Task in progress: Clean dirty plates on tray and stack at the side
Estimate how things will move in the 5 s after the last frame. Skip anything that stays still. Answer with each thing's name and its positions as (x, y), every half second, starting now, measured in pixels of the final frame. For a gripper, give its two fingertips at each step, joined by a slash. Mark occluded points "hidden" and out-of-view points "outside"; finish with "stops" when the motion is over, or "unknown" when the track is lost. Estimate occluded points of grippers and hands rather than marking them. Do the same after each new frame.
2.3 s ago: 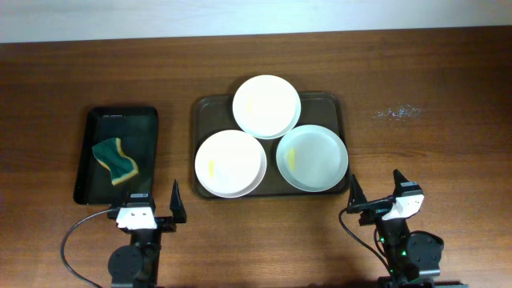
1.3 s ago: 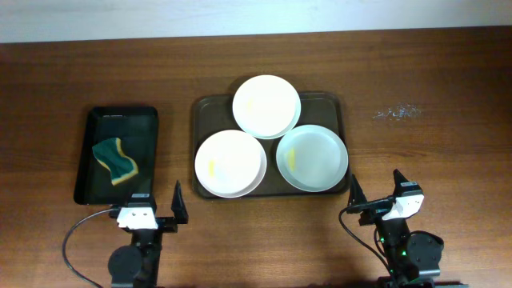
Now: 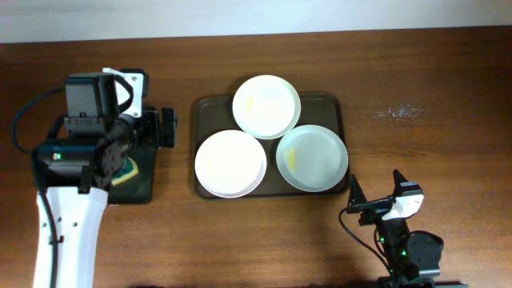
green and yellow sponge: (115, 161) (115, 161) (115, 162) (117, 164) (114, 162) (112, 155) (112, 147) (199, 135) (229, 168) (227, 163) (227, 163)
robot's left gripper: (125, 116)/(172, 116) (82, 155)/(114, 132) (108, 154)/(114, 150) (124, 172)/(124, 172) (117, 164)/(118, 164) (108, 140)/(109, 139) (110, 146)/(111, 145) (224, 157)/(225, 157) (205, 162)/(239, 156) (178, 174)/(222, 167) (178, 174)/(222, 167)
robot's right gripper: (354, 176)/(393, 170) (354, 176)/(393, 170) (354, 176)/(393, 170) (354, 176)/(393, 170) (354, 176)/(393, 170) (354, 176)/(393, 170) (354, 176)/(393, 170) (354, 176)/(393, 170) (354, 176)/(393, 170) (354, 176)/(393, 170) (373, 229)/(393, 180)

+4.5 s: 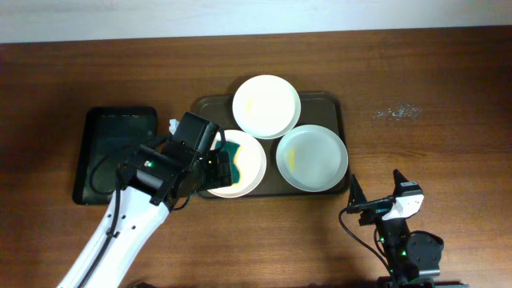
green and yellow sponge: (227, 163) (227, 163) (227, 163) (227, 163) (227, 163) (228, 163) (221, 161) (214, 159) (205, 152) (192, 154) (184, 165)
pale pink plate: (230, 163) (230, 163) (230, 163) (230, 163) (230, 163) (230, 163) (230, 163) (229, 163) (227, 164) (235, 153) (241, 126)
robot's left gripper: (178, 174)/(222, 167) (178, 174)/(222, 167) (178, 174)/(222, 167) (181, 174)/(220, 168) (175, 173)/(215, 166) (199, 163)/(226, 159) (218, 163)/(228, 162) (204, 164)/(204, 164) (222, 158)/(222, 158) (196, 144)/(196, 144) (174, 165)/(174, 165)
robot's right gripper: (354, 176)/(393, 170) (373, 229)/(393, 180) (341, 132)/(373, 117) (267, 140)/(276, 139) (262, 153)/(271, 152) (258, 160)/(266, 158) (260, 160)/(264, 159) (259, 160)/(263, 159) (259, 160)/(262, 160) (263, 158)/(263, 158) (271, 96)/(271, 96)

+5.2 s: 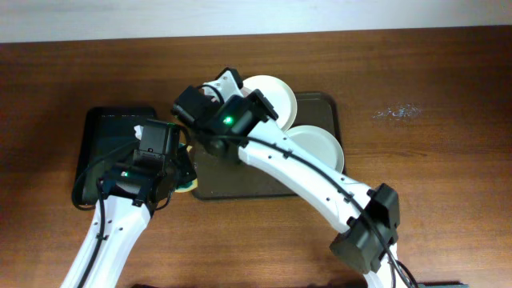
green and yellow sponge: (183, 167) (183, 167) (183, 167) (188, 166) (209, 155) (222, 146) (192, 133) (214, 138) (218, 140) (170, 129) (148, 145)
pale pink plate: (240, 116) (382, 97) (382, 118) stops
cream white plate: (262, 107) (262, 107) (262, 107) (258, 114) (236, 146) (230, 149) (229, 147) (229, 139) (230, 144) (242, 136) (286, 112)
robot's left gripper: (174, 165)/(174, 165) (175, 165)/(175, 165) (175, 165)/(175, 165) (176, 165)/(176, 165) (204, 148)/(204, 148) (222, 146)/(222, 146) (169, 127)/(169, 127) (215, 135)/(215, 135) (210, 136)/(210, 136) (163, 130)/(163, 130) (138, 137)/(138, 137)
robot's right gripper: (266, 104)/(266, 103) (418, 107)/(418, 107) (296, 92)/(329, 93) (284, 106)/(285, 106) (264, 142)/(265, 142) (259, 140)/(259, 140) (268, 128)/(269, 128) (267, 132)/(267, 132) (261, 137)/(261, 137) (277, 121)/(277, 121) (269, 99)/(269, 99)

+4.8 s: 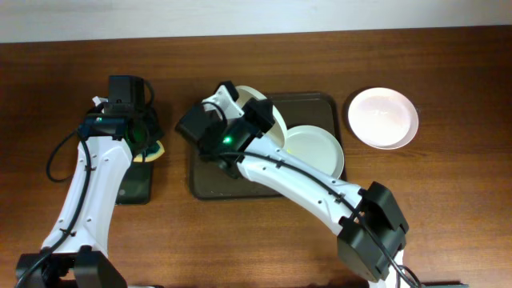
green and yellow sponge: (148, 145) (148, 145) (149, 144) (151, 143) (160, 138) (171, 133) (232, 144) (264, 151) (265, 138) (229, 134) (177, 139)
cream white plate: (258, 118) (328, 102) (375, 113) (382, 118) stops
light blue plate: (308, 159) (308, 159) (308, 159) (308, 159) (298, 160) (286, 161) (281, 157) (274, 149) (270, 148) (271, 152) (270, 133)
robot's left gripper: (137, 137)/(137, 137) (138, 138)/(138, 138) (139, 137)/(139, 137) (142, 136)/(142, 136) (142, 136)/(142, 136) (145, 133)/(145, 133) (219, 139)/(219, 139) (271, 150)/(271, 150) (249, 121)/(249, 121) (234, 137)/(234, 137) (142, 135)/(142, 135)
robot's right gripper: (269, 102)/(269, 102) (322, 104)/(322, 104) (406, 122)/(423, 134) (329, 135)/(354, 137) (326, 151)/(342, 152) (306, 160)/(322, 160) (309, 148)/(313, 148) (306, 147)/(309, 147) (302, 151)/(302, 151) (298, 152)/(299, 152) (310, 113)/(310, 113)

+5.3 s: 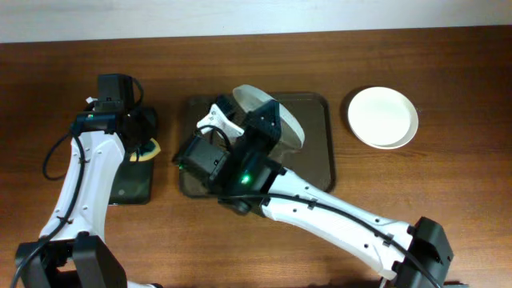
green and yellow sponge: (144, 143) (147, 142) (233, 138) (240, 135) (194, 141) (130, 160) (125, 157) stops
light blue plate: (269, 118) (270, 130) (258, 145) (258, 149) (264, 146) (274, 139) (292, 116) (336, 106) (375, 115) (383, 116) (383, 116)
robot's left gripper: (133, 137)/(133, 137) (138, 136)/(138, 136) (234, 127)/(234, 127) (236, 138)/(236, 138) (136, 124)/(136, 124) (106, 160)/(131, 132) (103, 149)/(128, 119) stops
robot's right gripper: (275, 103)/(275, 103) (302, 118)/(302, 118) (291, 147)/(291, 147) (291, 150)/(291, 150) (292, 152)/(293, 152) (310, 131)/(310, 131) (308, 102)/(308, 101) (372, 107)/(372, 107) (395, 119)/(423, 141) (375, 198)/(415, 215) (379, 199)/(420, 207)

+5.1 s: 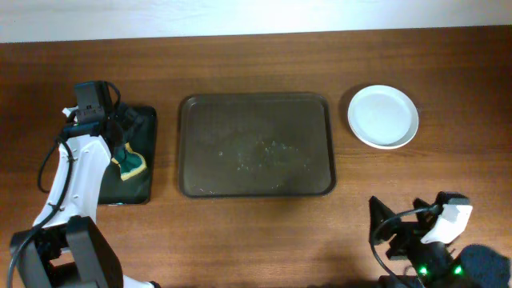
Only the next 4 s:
robot's left gripper: (103, 149)/(129, 119) (103, 149)/(129, 119) (103, 149)/(129, 119) (103, 149)/(129, 119) (101, 181)/(129, 148) (122, 192)/(161, 181) (133, 182)/(177, 183) (120, 185)/(164, 181) (120, 185)/(164, 181)
robot's right gripper: (370, 196)/(411, 196) (344, 180)/(379, 170) (362, 174)/(405, 171) stops

